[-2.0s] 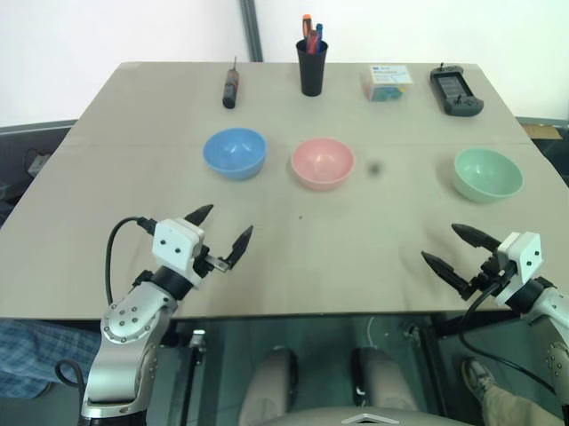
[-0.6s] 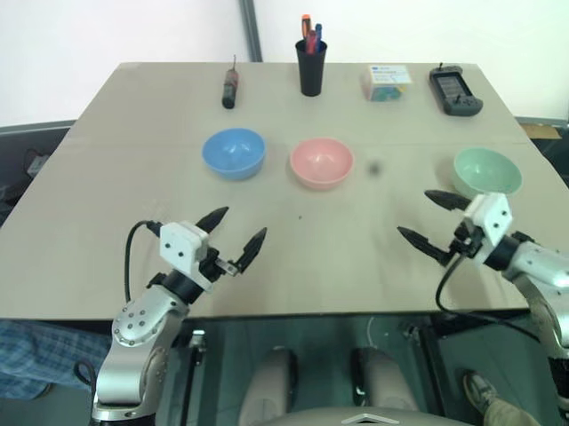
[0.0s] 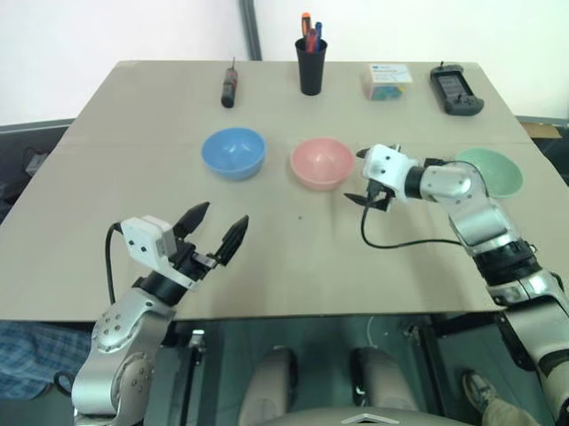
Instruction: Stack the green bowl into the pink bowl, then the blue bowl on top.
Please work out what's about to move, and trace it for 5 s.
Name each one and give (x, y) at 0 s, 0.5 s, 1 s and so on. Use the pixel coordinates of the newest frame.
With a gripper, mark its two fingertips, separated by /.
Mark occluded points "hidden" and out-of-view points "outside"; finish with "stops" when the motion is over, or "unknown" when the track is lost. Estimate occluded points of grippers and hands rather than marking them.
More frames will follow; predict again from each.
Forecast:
pink bowl: (322, 163) (322, 163) (320, 162) (322, 164) (325, 198) (330, 202) stops
green bowl: (487, 174) (487, 174) (487, 174) (487, 174) (487, 174) (487, 174) (489, 174) (498, 173) (507, 173) (472, 162) (368, 150)
left gripper: (210, 201)/(248, 215) (212, 213)/(252, 232) (205, 226)/(248, 244) (213, 219)/(254, 241) (228, 211)/(266, 236) (239, 201)/(275, 228) (257, 190)/(291, 221) (271, 186)/(303, 220) (285, 182)/(316, 219) (280, 182)/(311, 218) (249, 188)/(282, 219)
right gripper: (356, 154)/(343, 193) (314, 164)/(312, 203) (310, 177)/(309, 191) (315, 190)/(314, 199) (320, 209)/(320, 227) (367, 187)/(361, 218) (446, 161)/(426, 194) (464, 168)/(450, 190) (483, 175)/(474, 186) (453, 177)/(446, 184) (366, 183)/(359, 189)

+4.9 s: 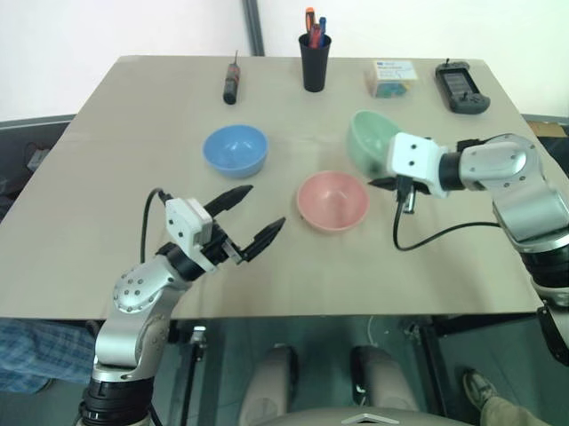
green bowl: (378, 146) (330, 166) (333, 200) stops
blue bowl: (234, 154) (234, 154) (234, 154) (238, 151) (239, 151) (241, 149) (248, 125) (345, 129) (350, 177) (344, 190) (342, 191)
left gripper: (252, 185)/(285, 217) (237, 197)/(270, 227) (237, 195)/(270, 225) (228, 152)/(261, 184) (236, 147)/(259, 173) (250, 160)/(263, 173) (262, 148)/(272, 157) (346, 164)/(349, 173) (352, 199)/(345, 215) (310, 203)/(311, 225) (262, 199)/(276, 227)
right gripper: (374, 179)/(367, 184) (333, 200)/(325, 208) (328, 162)/(325, 213) (410, 144)/(394, 192) (445, 142)/(423, 186) (458, 139)/(432, 183) (463, 151)/(438, 195) (462, 159)/(438, 203) (461, 164)/(438, 207) (465, 177)/(442, 217) (470, 191)/(449, 229)

